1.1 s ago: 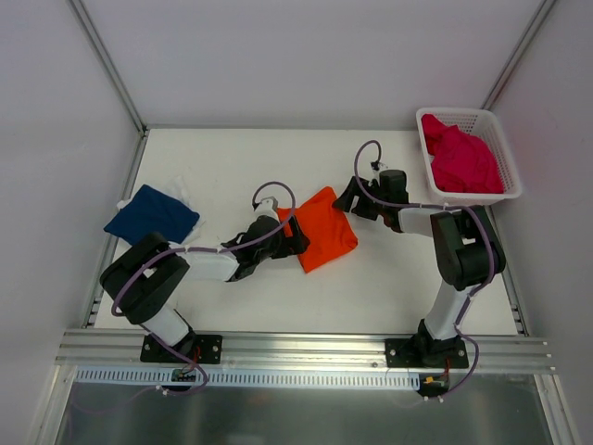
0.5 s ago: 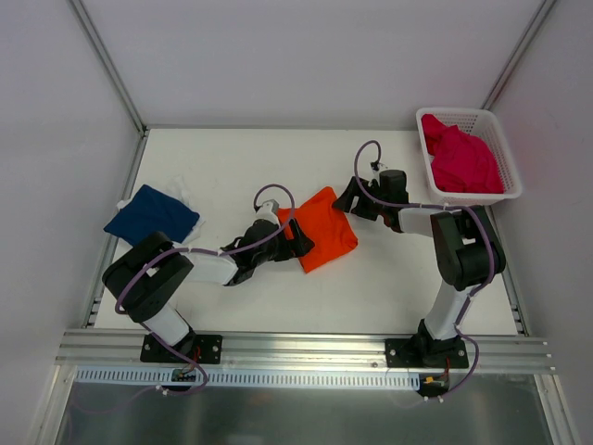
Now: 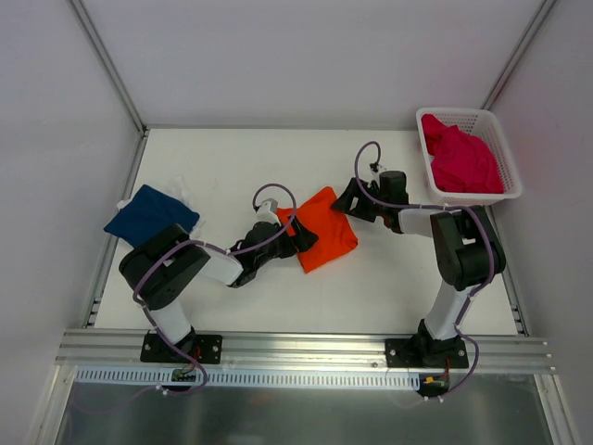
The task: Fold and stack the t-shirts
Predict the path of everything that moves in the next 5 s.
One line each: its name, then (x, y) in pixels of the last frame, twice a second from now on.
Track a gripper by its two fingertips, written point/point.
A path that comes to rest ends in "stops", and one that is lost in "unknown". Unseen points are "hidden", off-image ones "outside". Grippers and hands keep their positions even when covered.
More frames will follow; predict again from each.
folded orange t-shirt: (320, 229) (320, 229) (321, 231) (318, 233) (295, 237) (253, 232) (209, 222) (186, 209) (176, 195) (171, 215) (163, 209)
robot's left gripper: (295, 242)/(317, 236) (298, 241)/(319, 235) (304, 239)/(319, 235) (310, 241)/(311, 241) (284, 241)/(285, 241) (243, 232)/(244, 232) (195, 223)/(197, 222) (169, 201)/(170, 200) (156, 190)/(158, 189) (147, 209)/(149, 208) (140, 196)/(142, 194)
robot's right gripper: (331, 206)/(348, 212) (326, 210)/(342, 215) (318, 214)/(334, 218) (325, 221)/(325, 221) (290, 224)/(290, 224) (253, 220)/(253, 220) (209, 210)/(209, 210) (188, 200)/(188, 199) (181, 195)/(181, 195) (180, 212)/(180, 212) (175, 204)/(175, 203)

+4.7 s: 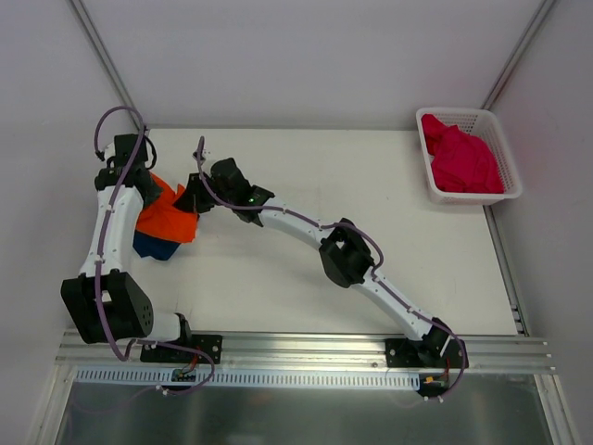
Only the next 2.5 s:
folded orange t-shirt: (167, 211) (161, 207) (155, 200) (149, 191) (135, 200) (121, 210)
robot's left gripper: (143, 202)/(145, 201) (140, 198)/(141, 196) (136, 192)/(138, 191) (130, 180)/(131, 179) (85, 207)/(110, 178) (84, 196)/(113, 165)
robot's right gripper: (177, 208)/(177, 208) (176, 206)/(176, 206) (172, 203)/(172, 203) (167, 191)/(167, 191) (184, 243)/(201, 240) (184, 239)/(200, 232)

